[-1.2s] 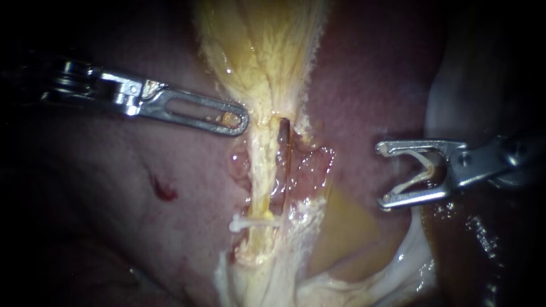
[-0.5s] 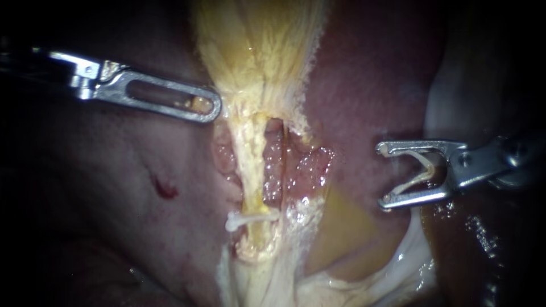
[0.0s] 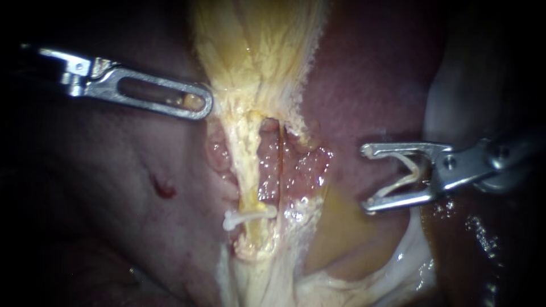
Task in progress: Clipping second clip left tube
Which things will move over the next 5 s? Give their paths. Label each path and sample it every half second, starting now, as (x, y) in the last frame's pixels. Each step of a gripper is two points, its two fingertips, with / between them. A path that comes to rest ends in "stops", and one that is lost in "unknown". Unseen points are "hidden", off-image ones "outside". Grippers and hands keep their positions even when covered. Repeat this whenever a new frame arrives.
white surgical clip: (395, 177) (321, 196) (289, 204) (281, 203) (265, 210) (249, 218) (240, 232) (238, 248) (237, 256) stops
white surgical clip: (250, 217) (250, 218) (250, 218) (250, 219) (248, 220) (244, 223) (240, 229) (237, 242) (237, 251) stops
pale yellow cystic duct: (248, 177) (249, 177) (249, 177) (249, 178) (247, 178) (244, 180) (240, 186) (239, 195) stops
left gripper: (212, 101)/(210, 106) (213, 104)/(212, 108) (214, 105)/(212, 109) (214, 106)/(213, 110) (215, 107)/(213, 111) (216, 108)/(214, 112) stops
right gripper: (361, 149)/(363, 208) (292, 172)/(291, 227) (263, 182)/(261, 232) (258, 182)/(255, 231) (243, 189)/(239, 239) (226, 197)/(222, 247) (211, 212)/(217, 260) (205, 229)/(219, 278) (203, 240)/(218, 285) (203, 245)/(215, 280) (203, 248)/(211, 267)

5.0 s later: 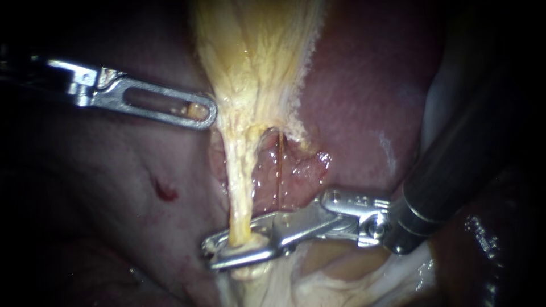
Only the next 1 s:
right gripper: (203, 248)/(211, 267) (203, 245)/(207, 257) (203, 245)/(207, 256)

